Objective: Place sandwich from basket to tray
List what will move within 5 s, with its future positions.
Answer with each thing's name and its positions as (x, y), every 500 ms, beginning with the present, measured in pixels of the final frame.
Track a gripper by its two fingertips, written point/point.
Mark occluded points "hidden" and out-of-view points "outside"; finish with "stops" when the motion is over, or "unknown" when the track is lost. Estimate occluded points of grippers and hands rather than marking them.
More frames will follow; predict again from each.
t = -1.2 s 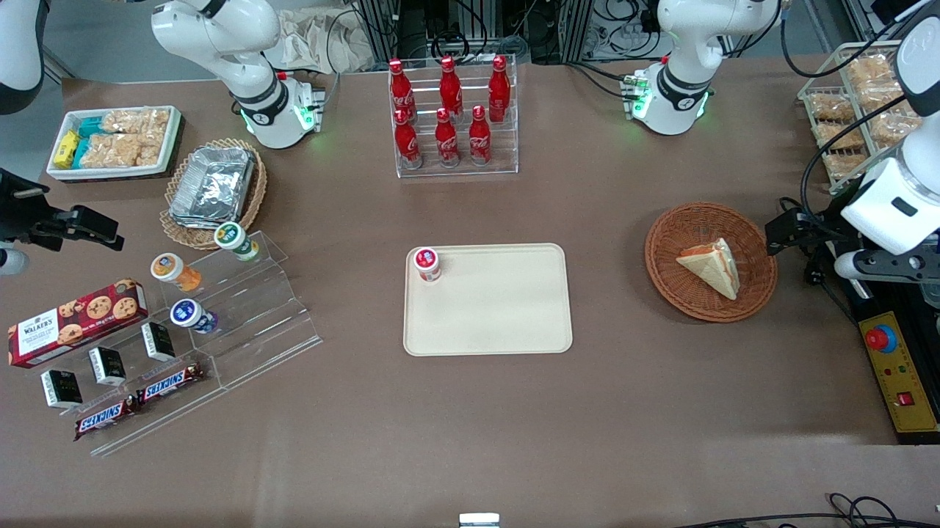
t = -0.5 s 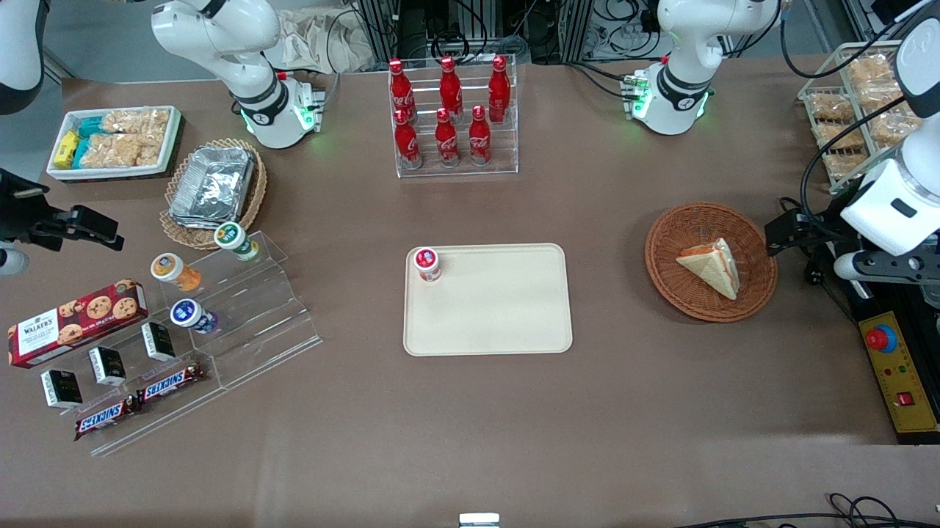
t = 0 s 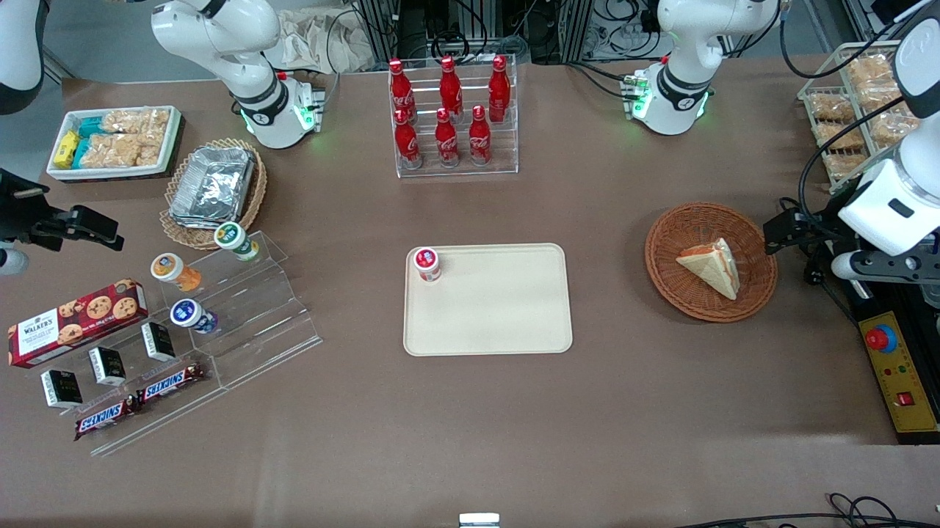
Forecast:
triangular sandwich: (712, 267) (712, 267) (712, 267) (712, 267) (712, 267) (712, 267) (714, 268) (723, 270) (739, 271) (725, 276) (666, 288)
gripper: (766, 251)/(827, 254) (759, 243)/(817, 239) (735, 258)/(775, 234) (707, 270)/(731, 239) (698, 264)/(717, 233) (706, 265)/(723, 234) (703, 267)/(717, 242) (711, 268)/(718, 256) (732, 264)/(740, 253) (708, 268)/(719, 257) (665, 274)/(678, 266)

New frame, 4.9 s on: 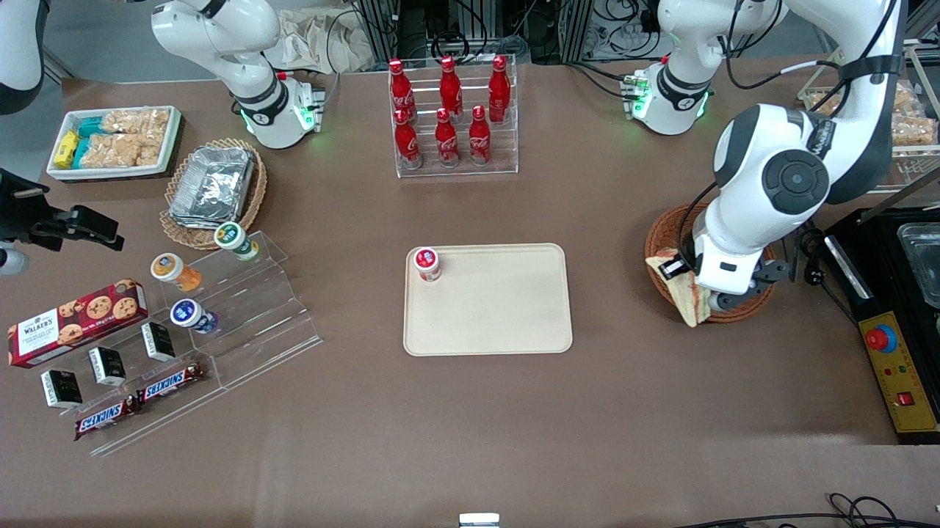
triangular sandwich: (680, 286) (616, 295) (573, 307) (556, 308) stops
gripper: (671, 273)/(685, 265) (611, 273)/(626, 268) (560, 286)/(575, 284) (555, 293)/(569, 293) (543, 290)/(558, 289) (534, 295)/(570, 292) (542, 308)/(584, 302) (598, 330)/(645, 319) (638, 315)/(688, 305) (777, 283)/(832, 280) (800, 269)/(857, 269)

